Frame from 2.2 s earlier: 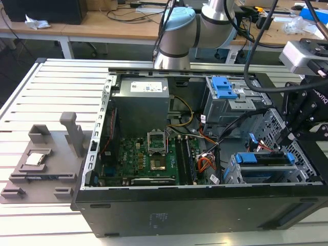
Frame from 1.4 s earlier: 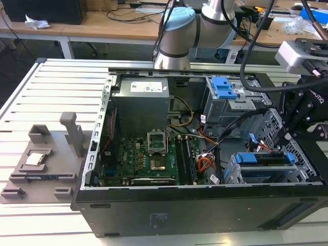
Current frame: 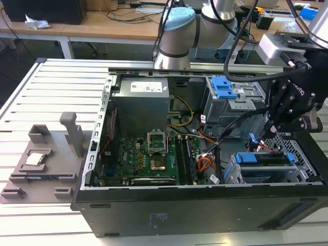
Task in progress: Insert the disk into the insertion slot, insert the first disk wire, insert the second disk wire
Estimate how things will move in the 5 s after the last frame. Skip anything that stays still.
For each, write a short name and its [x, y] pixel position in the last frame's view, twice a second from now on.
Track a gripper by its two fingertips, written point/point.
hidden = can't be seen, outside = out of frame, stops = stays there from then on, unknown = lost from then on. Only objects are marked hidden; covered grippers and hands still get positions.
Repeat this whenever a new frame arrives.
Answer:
gripper: [269, 134]/[269, 134] [267, 133]/[267, 133] [265, 134]/[265, 134] [259, 135]/[259, 135] [259, 135]/[259, 135] [257, 131]/[261, 139] [257, 131]/[260, 139] [257, 131]/[259, 139] [257, 133]/[259, 141] [256, 137]/[259, 145] [257, 141]/[259, 149]

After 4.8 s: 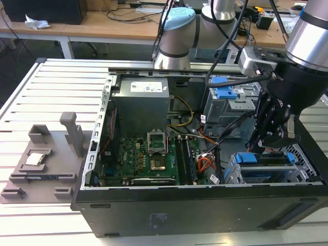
disk power wire connector with blue tab: [253, 148] [253, 147] [254, 147] [254, 146] [255, 146] [256, 147] [258, 147] [261, 148] [264, 149] [266, 150] [269, 151]
gripper: [257, 141]/[259, 148] [257, 142]/[259, 149] [257, 144]/[258, 146] [258, 143]/[259, 145] [258, 139]/[259, 141] [260, 143]/[260, 144] [264, 146]/[264, 148] [268, 146]/[269, 148] [271, 148]/[271, 150] stops

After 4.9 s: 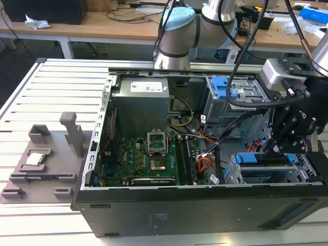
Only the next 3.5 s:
gripper: [271, 150]/[272, 152] [271, 150]/[272, 152] [272, 146]/[274, 151] [271, 144]/[273, 149] [267, 147]/[267, 148] [266, 150]/[266, 150] [268, 146]/[269, 146] [272, 141]/[272, 141]

